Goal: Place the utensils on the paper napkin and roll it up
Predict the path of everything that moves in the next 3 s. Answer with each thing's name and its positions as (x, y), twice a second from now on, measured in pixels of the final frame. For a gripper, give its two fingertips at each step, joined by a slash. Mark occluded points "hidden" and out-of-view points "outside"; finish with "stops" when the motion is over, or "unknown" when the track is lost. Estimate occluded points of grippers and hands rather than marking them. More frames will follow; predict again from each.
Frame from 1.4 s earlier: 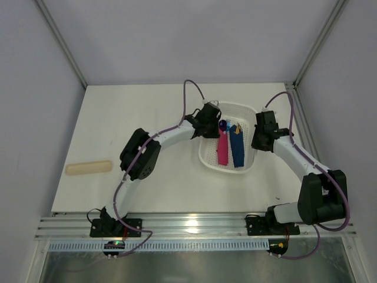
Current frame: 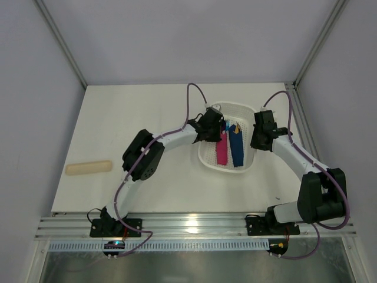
white perforated basket: (228, 137) (228, 136) (228, 135) (232, 133) (231, 131) (230, 129) (230, 128)
pink napkin roll with utensils: (222, 143) (222, 142) (221, 142) (224, 140) (223, 139) (223, 137) (223, 136)
blue napkin roll with utensils: (236, 145) (236, 144) (236, 143) (239, 141) (237, 137) (237, 134) (237, 132)
robot's left gripper: (220, 140)/(220, 140) (218, 141)/(218, 141) (217, 134)/(222, 134) (214, 133)/(219, 133) (201, 145)/(206, 145) (196, 148)/(202, 148) (187, 151)/(199, 151)
robot's right gripper: (255, 146)/(257, 147) (256, 146)/(257, 146) (256, 144)/(258, 144) (259, 140)/(261, 140) (257, 132)/(259, 131) (255, 125)/(258, 123) (251, 117)/(270, 111)

